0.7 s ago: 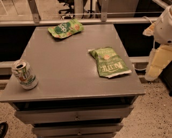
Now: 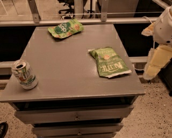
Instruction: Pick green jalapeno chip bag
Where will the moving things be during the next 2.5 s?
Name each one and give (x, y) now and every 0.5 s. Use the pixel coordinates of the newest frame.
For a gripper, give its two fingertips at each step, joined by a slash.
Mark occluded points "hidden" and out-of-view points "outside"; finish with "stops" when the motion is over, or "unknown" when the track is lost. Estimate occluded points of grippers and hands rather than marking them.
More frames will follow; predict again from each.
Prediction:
robot gripper: (147, 78)/(142, 33) (136, 72)/(136, 35) (123, 66)/(128, 39) (115, 65)/(122, 42) (110, 63)/(115, 46) (106, 59)/(109, 51)

